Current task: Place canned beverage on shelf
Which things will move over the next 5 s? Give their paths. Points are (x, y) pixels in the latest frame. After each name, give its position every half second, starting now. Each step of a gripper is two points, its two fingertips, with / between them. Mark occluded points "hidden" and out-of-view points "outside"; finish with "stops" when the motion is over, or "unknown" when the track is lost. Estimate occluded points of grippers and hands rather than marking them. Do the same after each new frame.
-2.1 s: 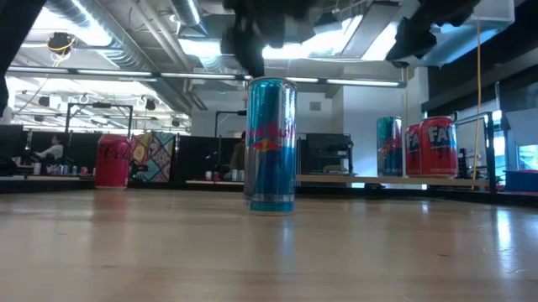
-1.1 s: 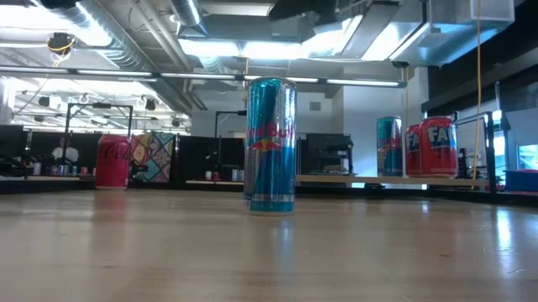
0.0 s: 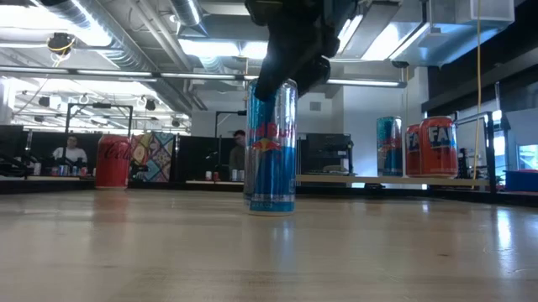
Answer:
blue and silver Red Bull can: (272, 146) (276, 131) (343, 67) (379, 62) (386, 89) (393, 116) (400, 143) stops
robot's left gripper: outside (56, 0)/outside outside outside (167, 1)/outside (175, 11)/outside (180, 3)/outside (180, 4)/outside outside outside outside
robot's right gripper: (258, 100)/(270, 113) (262, 83)/(270, 96) (336, 35)/(336, 46) (377, 35)/(373, 42) (399, 88)/(396, 93) (397, 113)/(393, 115) (394, 119)/(391, 120) (395, 120)/(390, 119) (373, 46)/(367, 60) outside/(357, 14) outside

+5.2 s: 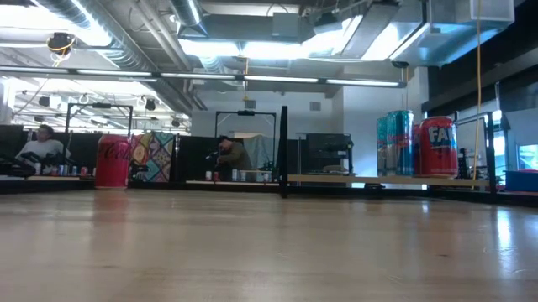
white Celsius can: hidden hidden hidden hidden hidden hidden hidden (154, 59) (310, 88) (324, 122) (337, 121)
robot's left gripper: outside outside outside outside outside outside outside (171, 0)/outside (301, 51)/(299, 21) (305, 78)/(303, 40) (282, 50)/outside
robot's right gripper: outside outside outside outside/(360, 1) outside/(362, 5) outside/(362, 5) outside outside outside/(460, 22) outside/(464, 24) outside/(455, 10)

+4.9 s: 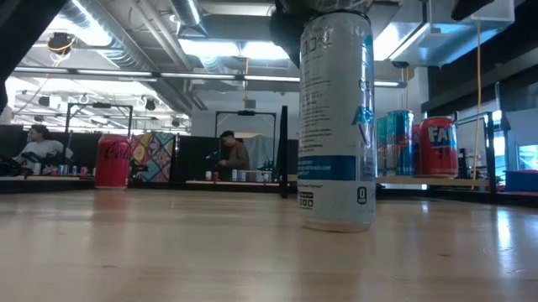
white Celsius can: (337, 121) (337, 121) (337, 121) (330, 123) (333, 123) (335, 123) (335, 123) (335, 123) (335, 107) (336, 91) (342, 83)
robot's left gripper: (297, 64)/(288, 12) outside outside outside outside outside outside outside outside outside outside
robot's right gripper: outside/(459, 18) outside outside/(320, 32) (319, 21)/(321, 56) outside/(308, 39) outside/(309, 26) outside/(312, 37) (324, 21)/(300, 46) (350, 65)/(314, 81) (329, 54)/(317, 72) (343, 56)/(346, 64)

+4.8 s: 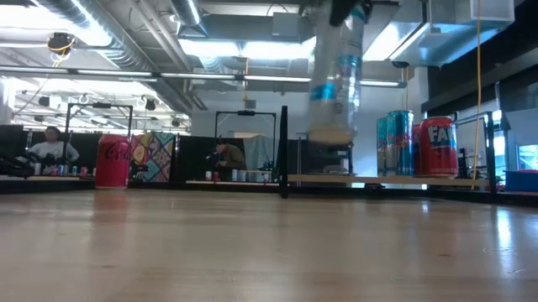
white Celsius can: (337, 72) (349, 99) (358, 125) (361, 139) stops
robot's left gripper: outside (117, 14)/outside (147, 33)/(161, 10) (157, 39)/(172, 20) (156, 40)/(171, 20) (156, 40)/(170, 20) (150, 33)/(157, 10) (102, 7)/outside (56, 24)/outside (75, 30)/outside (77, 30)/outside
robot's right gripper: (331, 31)/(331, 49) (345, 83)/(350, 85) (353, 107)/(359, 109) (354, 120)/(360, 121) (352, 120)/(360, 122) (352, 118)/(364, 121) (364, 61)/(373, 73) (423, 4)/(436, 31) (532, 26)/outside outside outside

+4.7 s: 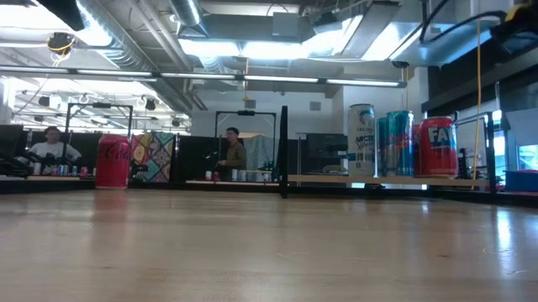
white Celsius can: hidden hidden hidden hidden (525, 110) (454, 85) (375, 102) (374, 129) (371, 133) stops
robot's left gripper: (77, 30)/outside (77, 31)/outside (81, 30)/(60, 0) (83, 30)/(58, 2) (72, 31)/(39, 1) (57, 31)/outside (64, 33)/(28, 0) (70, 36)/(39, 5) stops
robot's right gripper: outside outside outside outside outside (446, 42)/(460, 55) (371, 80)/(388, 82) (368, 108)/(384, 107) (363, 112)/(380, 112) (360, 113)/(381, 111) (358, 113)/(378, 110)

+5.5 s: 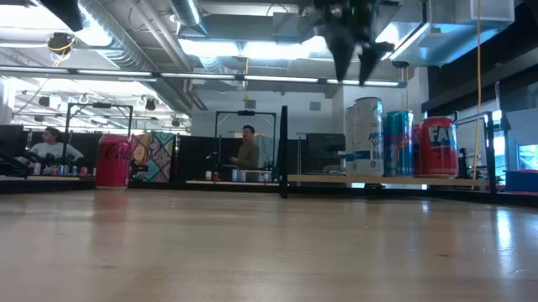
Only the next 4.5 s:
red Coca-Cola can: (113, 161) (113, 161) (113, 161) (113, 161) (113, 161) (113, 161) (113, 161) (114, 161) (130, 157) (167, 136)
robot's left gripper: (76, 32)/outside (140, 24)/outside (141, 58)/(161, 50) (131, 82)/(155, 80) (122, 96)/(149, 100) (111, 112)/(139, 119) (106, 129)/(134, 138) (102, 148)/(128, 158) (111, 148)/(127, 152) (156, 118)/(175, 116)
robot's right gripper: (341, 86)/(361, 88) (348, 17)/(355, 30) (353, 36)/(351, 54) (349, 59)/(349, 78) (340, 63)/(341, 79) (348, 65)/(347, 81) (348, 65)/(347, 82) (348, 66)/(348, 82) (348, 67)/(347, 83) (366, 52)/(362, 70)

